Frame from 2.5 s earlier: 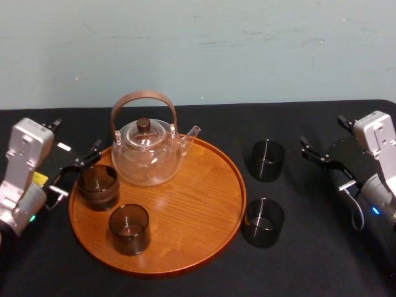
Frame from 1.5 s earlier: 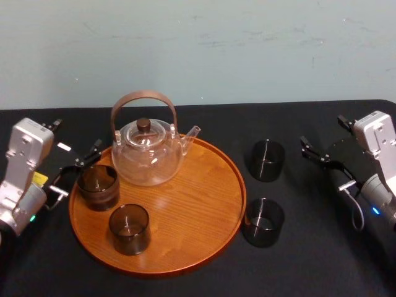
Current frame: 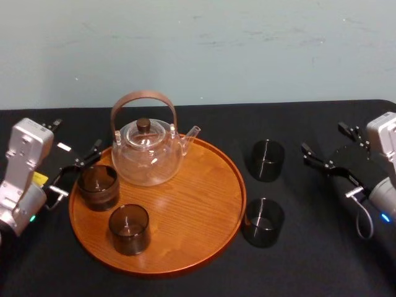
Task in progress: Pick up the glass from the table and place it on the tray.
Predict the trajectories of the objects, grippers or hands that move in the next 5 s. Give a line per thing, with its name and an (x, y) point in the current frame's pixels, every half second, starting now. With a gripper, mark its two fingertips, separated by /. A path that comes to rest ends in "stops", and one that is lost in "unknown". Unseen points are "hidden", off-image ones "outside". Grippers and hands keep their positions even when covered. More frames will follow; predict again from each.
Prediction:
robot's right gripper: (305, 144)/(340, 126) (308, 169)/(341, 149) (305, 198)/(335, 174) (295, 225)/(321, 196) (282, 240)/(305, 209) (271, 243)/(294, 211) (265, 238)/(288, 209) (261, 234)/(284, 207) (256, 230)/(278, 204) (254, 228)/(276, 201) (255, 227)/(276, 201)

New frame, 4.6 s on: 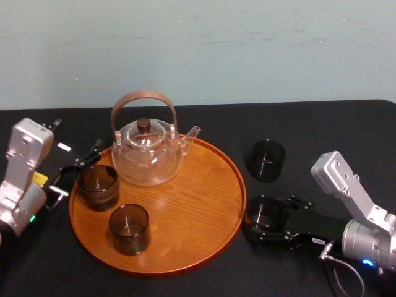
smoky glass cup: (264, 220) (264, 218) (265, 217) (268, 208) (262, 194) (238, 190) (215, 193) (204, 205) (198, 215) (197, 219) (197, 220)
robot's right gripper: (254, 228)/(276, 201) (255, 226)/(275, 202) (255, 226)/(275, 202) (259, 217)/(279, 194) (260, 196)/(279, 171) (232, 196)/(249, 168) (207, 203)/(223, 173) (195, 216)/(209, 186) (191, 226)/(205, 196) (191, 229)/(204, 199) (191, 230)/(205, 201)

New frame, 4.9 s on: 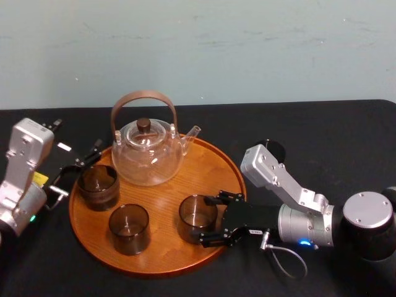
robot's right gripper: (191, 230)/(205, 201) (190, 231)/(205, 199) (190, 231)/(206, 199) (199, 231)/(215, 198) (227, 232)/(242, 199) (261, 210)/(282, 183) (275, 191)/(301, 173) (276, 182)/(303, 167) (268, 172)/(295, 158) (259, 170)/(285, 155) (256, 165)/(282, 150)

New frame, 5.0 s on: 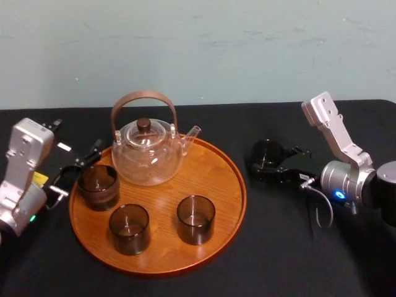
smoky glass cup: (267, 161) (267, 161) (267, 161) (268, 160) (267, 153) (253, 143) (235, 147) (215, 155) (213, 162) (212, 167) (213, 169)
robot's right gripper: (256, 165)/(282, 150) (253, 163)/(279, 148) (255, 162)/(278, 149) (255, 162)/(278, 149) (256, 153)/(279, 139) (243, 144)/(266, 126) (215, 152)/(235, 131) (203, 161)/(223, 139) (202, 168)/(221, 147) (201, 173)/(221, 152) (202, 176)/(221, 155)

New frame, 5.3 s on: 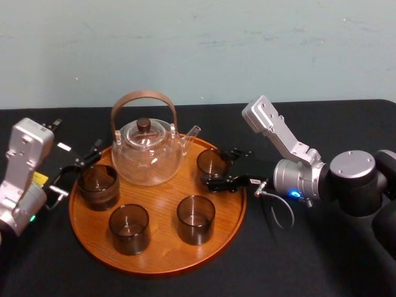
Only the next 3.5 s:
robot's right gripper: (202, 176)/(221, 155) (201, 176)/(222, 154) (202, 177)/(223, 154) (219, 180)/(240, 156) (247, 172)/(269, 149) (271, 145)/(300, 129) (287, 138)/(319, 128) (288, 140)/(320, 129)

